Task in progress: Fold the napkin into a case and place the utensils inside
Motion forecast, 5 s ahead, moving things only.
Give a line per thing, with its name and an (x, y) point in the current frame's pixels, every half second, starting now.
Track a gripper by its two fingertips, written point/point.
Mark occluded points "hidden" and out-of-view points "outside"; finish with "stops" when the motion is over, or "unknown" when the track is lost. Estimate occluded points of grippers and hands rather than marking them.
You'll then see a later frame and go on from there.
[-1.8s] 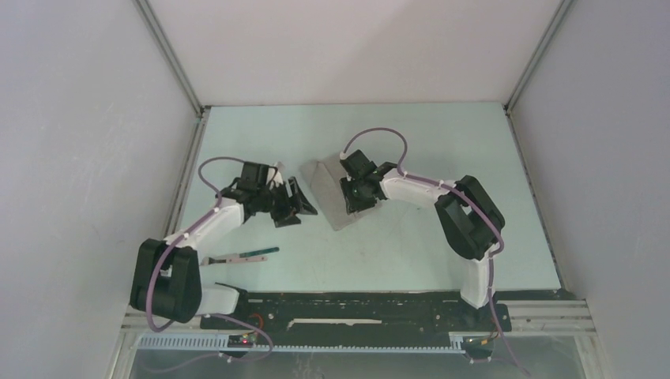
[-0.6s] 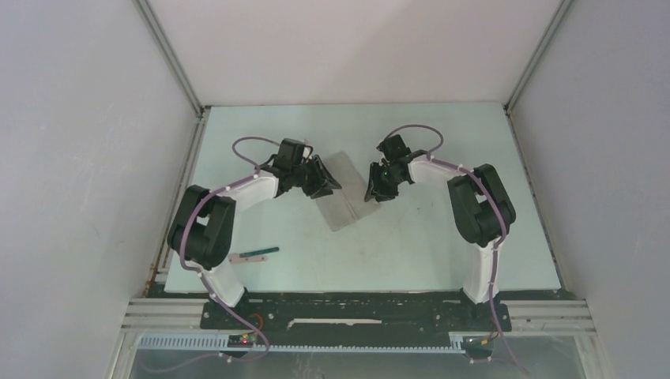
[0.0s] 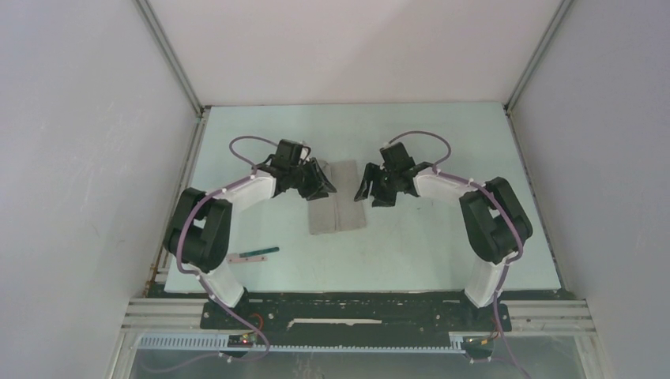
robot's left gripper: (329, 194)/(335, 190) (325, 202)/(330, 199) (325, 205)/(328, 203) (325, 205)/(329, 203) (326, 205)/(330, 202) (326, 205)/(330, 202) (323, 202)/(329, 198) (306, 214)/(310, 210) (312, 213)/(316, 209) stops
robot's right gripper: (355, 199)/(371, 204) (346, 188)/(360, 190) (351, 194)/(368, 195) (351, 192)/(363, 194) (352, 192)/(352, 192) (349, 190)/(349, 190) (345, 188)/(345, 188) (335, 183)/(335, 183) (325, 188)/(325, 188) (321, 194)/(321, 194) (329, 192)/(329, 192)

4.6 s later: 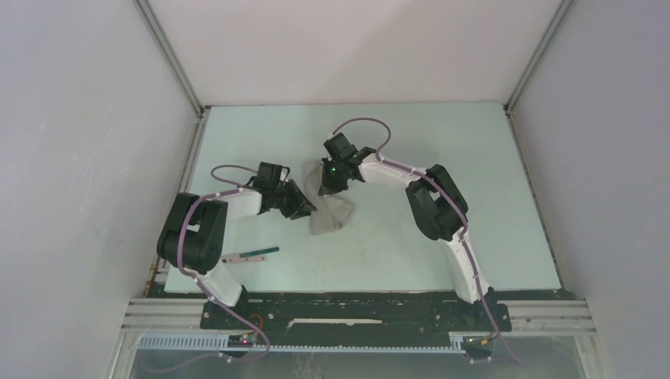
robot's left gripper: (312, 212)/(316, 209) (311, 212)/(315, 208) (315, 196)/(320, 192) (320, 198)/(325, 194) (318, 199)/(322, 196) (313, 198)/(317, 194) (310, 200)/(314, 196) (311, 201)/(315, 196) (311, 205)/(315, 200) (309, 183)/(312, 179) (313, 177)/(315, 174)
robot's right gripper: (321, 194)/(321, 194) (335, 189)/(338, 190) (345, 176)/(364, 182) (343, 169)/(358, 170) (347, 173)/(355, 173) (347, 173)/(347, 173) (345, 174)/(345, 174) (330, 173)/(330, 173) (324, 181)/(324, 181) (330, 171)/(330, 171) (328, 171)/(328, 171)

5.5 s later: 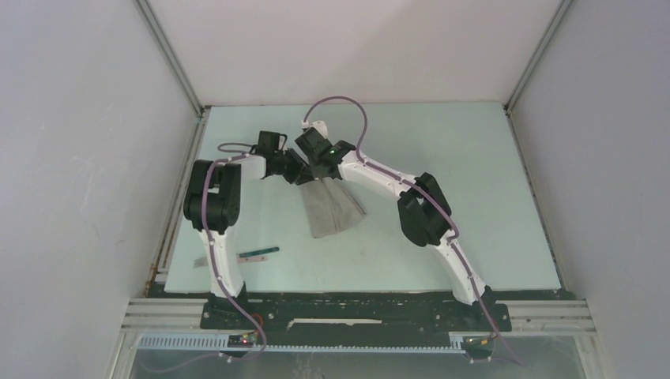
robot's left gripper: (315, 178)/(318, 173) (309, 194)/(315, 187) (311, 212)/(315, 207) (312, 214)/(316, 209) (312, 213)/(316, 208) (312, 213)/(316, 209) (312, 213)/(316, 209) (313, 213)/(317, 209) (314, 213)/(317, 208) (314, 213)/(317, 208) (306, 206)/(311, 200)
robot's right gripper: (324, 170)/(324, 170) (339, 180)/(360, 177) (341, 202)/(361, 198) (342, 204)/(355, 201) (342, 201)/(363, 197) (348, 203)/(364, 200) (351, 200)/(353, 200) (340, 192)/(340, 192) (322, 200)/(322, 200) (323, 209)/(323, 209) (319, 210)/(319, 210)

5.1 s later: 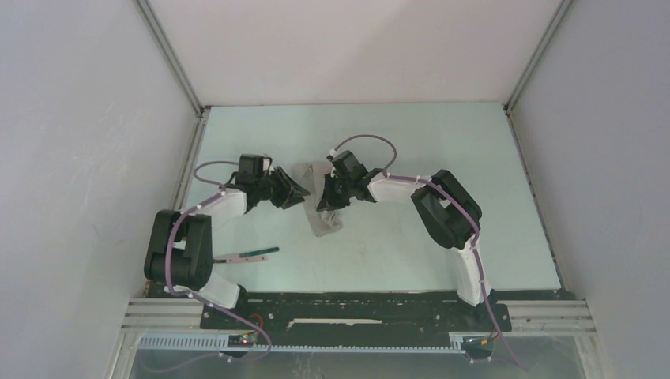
robot's left gripper: (305, 199)/(309, 193) (324, 185)/(324, 185) stops
robot's right gripper: (319, 210)/(319, 210) (318, 210)/(319, 210) (319, 196)/(334, 198) (335, 179)/(346, 185) (322, 165)/(336, 171) (322, 171)/(333, 176) (325, 173)/(334, 182) (322, 170)/(331, 182) (323, 172)/(336, 176) (323, 174)/(337, 177) (327, 175)/(327, 175)

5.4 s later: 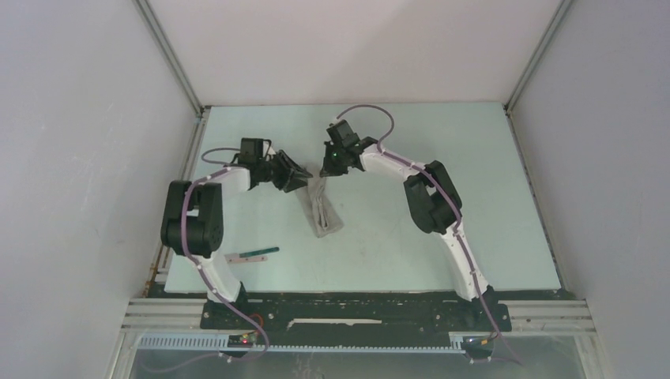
robot's left gripper: (306, 183)/(311, 176) (287, 196)/(292, 187) (287, 196)/(292, 185) (290, 197)/(296, 186) (290, 197)/(296, 186) (289, 197)/(295, 185) (280, 194)/(286, 183) (275, 185)/(289, 170) (280, 183)/(301, 170) (286, 186)/(299, 179) (292, 178)/(297, 174)
robot's right gripper: (322, 175)/(322, 175) (307, 173)/(307, 173) (311, 179)/(326, 182) (324, 177)/(335, 187) (319, 176)/(325, 185) (305, 169)/(310, 174) (279, 177)/(293, 177) (311, 205)/(326, 203) (315, 211)/(330, 204) (314, 219)/(327, 211) (311, 221)/(323, 210)

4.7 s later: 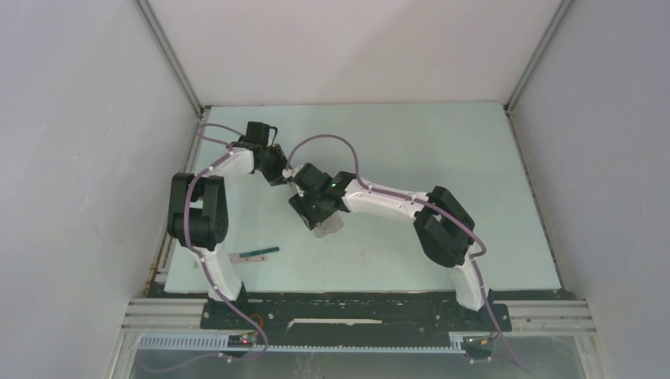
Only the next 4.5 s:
robot's left gripper: (288, 181)/(296, 176) (294, 177)/(297, 175) (296, 176)/(297, 175) (297, 175)/(298, 175) (299, 172)/(299, 172) (304, 171)/(304, 171) (300, 177)/(300, 177) (297, 181)/(300, 178) (282, 168)/(292, 159) (298, 180)/(298, 179)
robot's right gripper: (308, 225)/(322, 214) (313, 220)/(324, 210) (312, 223)/(324, 212) (312, 222)/(324, 211) (319, 215)/(320, 214) (329, 214)/(329, 214) (323, 216)/(323, 216) (318, 221)/(320, 220) (318, 205)/(330, 203) (311, 203)/(317, 205)

